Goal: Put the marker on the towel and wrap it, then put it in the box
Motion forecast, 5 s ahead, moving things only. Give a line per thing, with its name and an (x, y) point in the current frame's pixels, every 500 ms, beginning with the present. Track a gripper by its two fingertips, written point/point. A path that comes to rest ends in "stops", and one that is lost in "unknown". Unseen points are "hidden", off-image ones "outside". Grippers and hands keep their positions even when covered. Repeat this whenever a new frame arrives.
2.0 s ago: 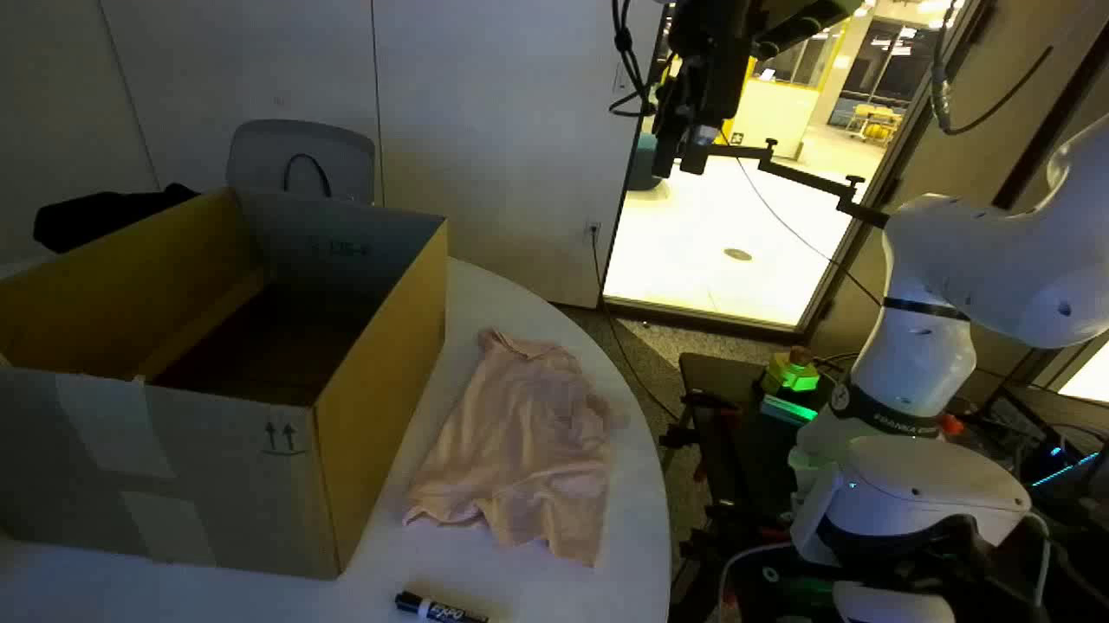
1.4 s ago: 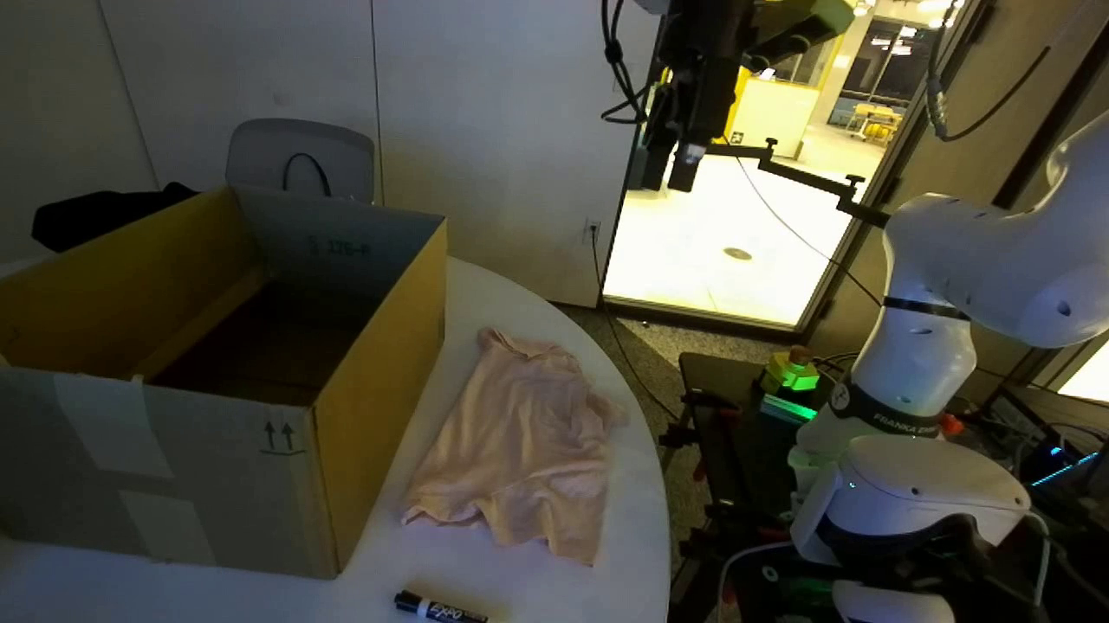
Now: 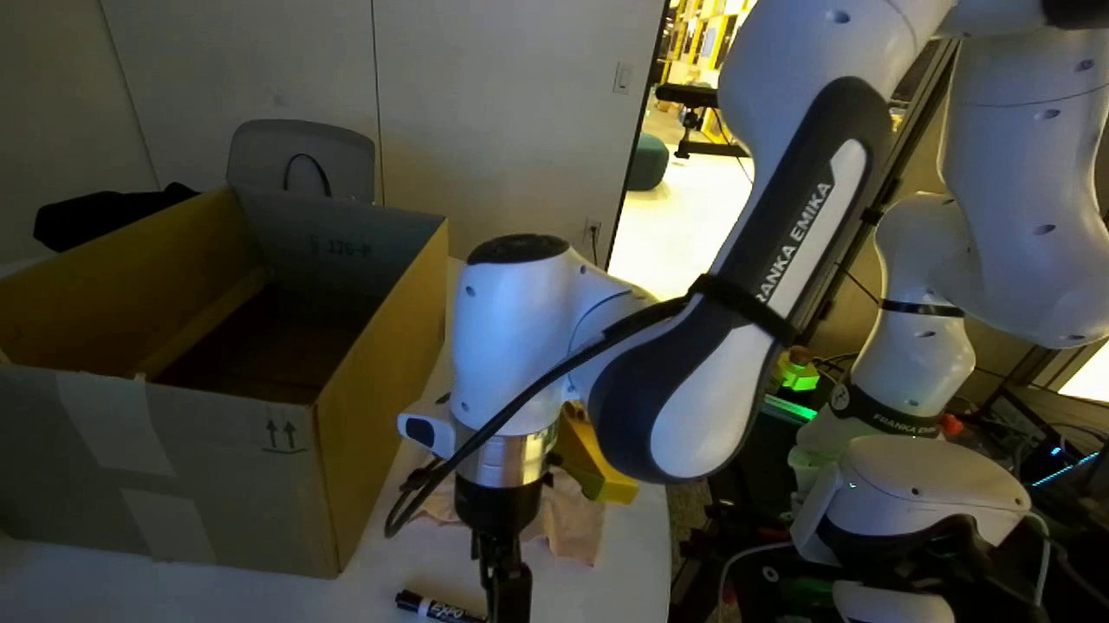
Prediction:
black and white marker: (445, 613) (445, 613) (445, 613) (460, 609) (475, 604) (489, 554) (503, 496) (517, 438) (518, 434) (518, 434) hidden
gripper: (481, 556)/outside (443, 585)/outside (453, 597)/outside (454, 613)/outside (479, 603)/(481, 621) (503, 501)/(502, 515) (516, 436)/(513, 446) (526, 432)/(521, 441) (522, 416)/(507, 445) (513, 430)/(498, 479) (519, 478)/(511, 536)

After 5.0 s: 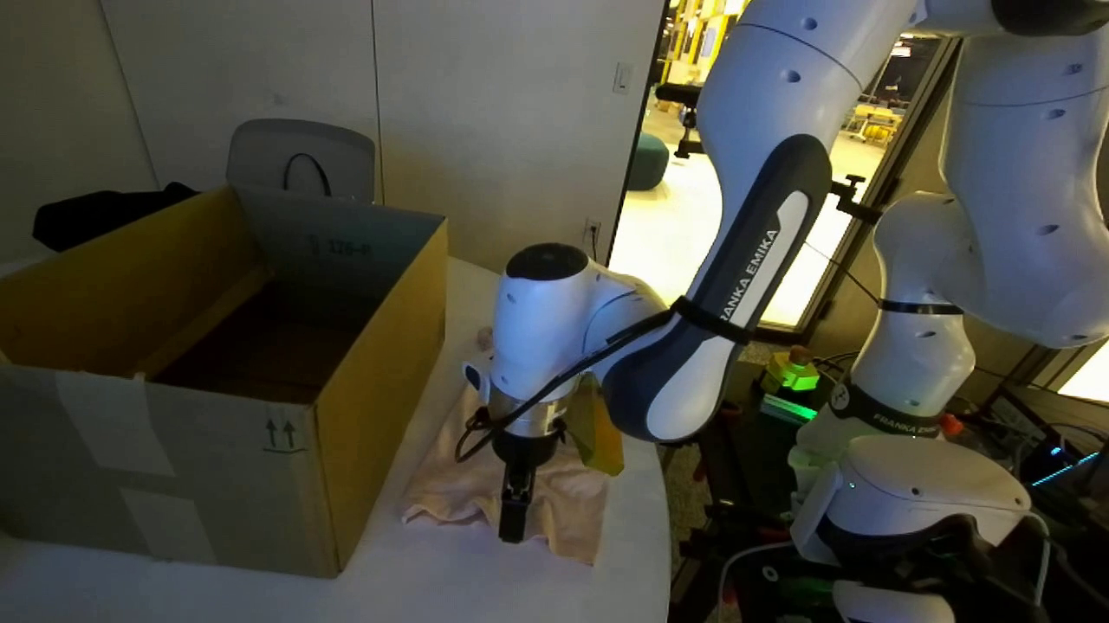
pale pink towel: (518, 450) (514, 453) (511, 454) (512, 445) (518, 431) (528, 412) (532, 402) stops
gripper: (519, 478)/(511, 536) (522, 489)/(513, 546) (512, 497)/(506, 530) (505, 492)/(504, 496) (514, 427)/(512, 430) (546, 395)/(543, 399) (554, 381)/(536, 401) (557, 341)/(531, 364) (558, 329)/(536, 351) (556, 344)/(538, 366) (552, 352)/(538, 368)

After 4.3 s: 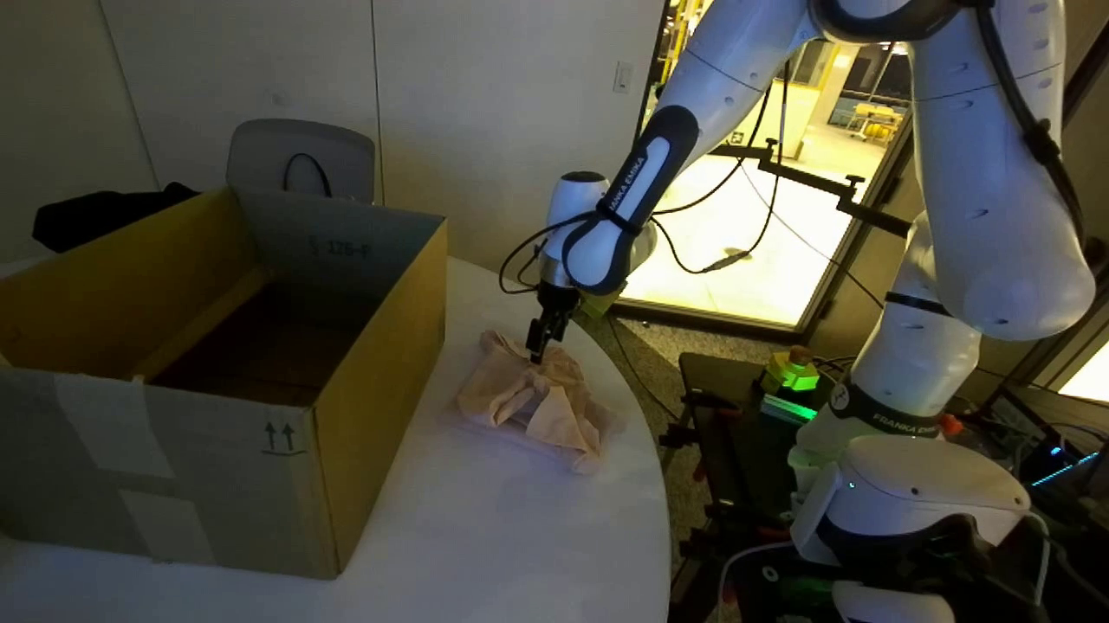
pale pink towel: (534, 400) (534, 397) (535, 395) (536, 392) (535, 397) (530, 420) (529, 434) stops
gripper: (556, 340)/(537, 362) (554, 348)/(536, 367) (546, 363)/(539, 370) (541, 362)/(541, 362) (541, 356)/(541, 357) (537, 416)/(538, 422) (543, 430)/(555, 464) (544, 401)/(554, 442) (537, 405)/(539, 445) (529, 419)/(526, 459) (528, 427)/(526, 448)

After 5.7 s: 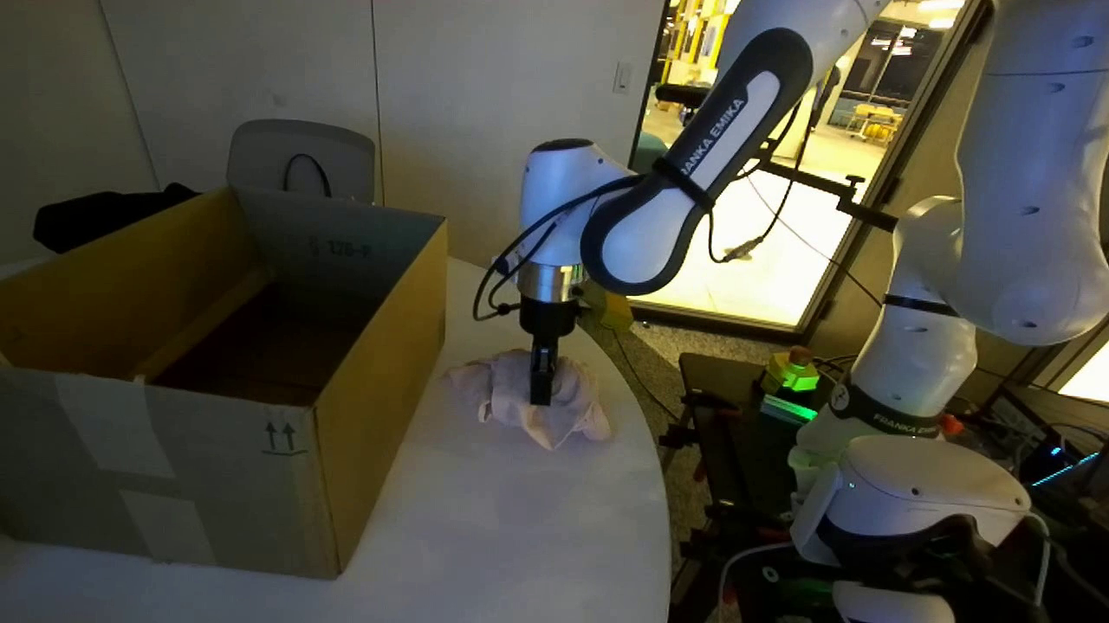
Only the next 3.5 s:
pale pink towel: (532, 396) (439, 330) (345, 264) (262, 231) (225, 318) hidden hidden hidden
gripper: (540, 396)/(540, 404) (513, 307)/(512, 314) (393, 210)/(387, 214) (263, 236)/(249, 241) (260, 305)/(229, 324) (288, 274)/(232, 310) (365, 232)/(328, 260) (505, 225)/(495, 245)

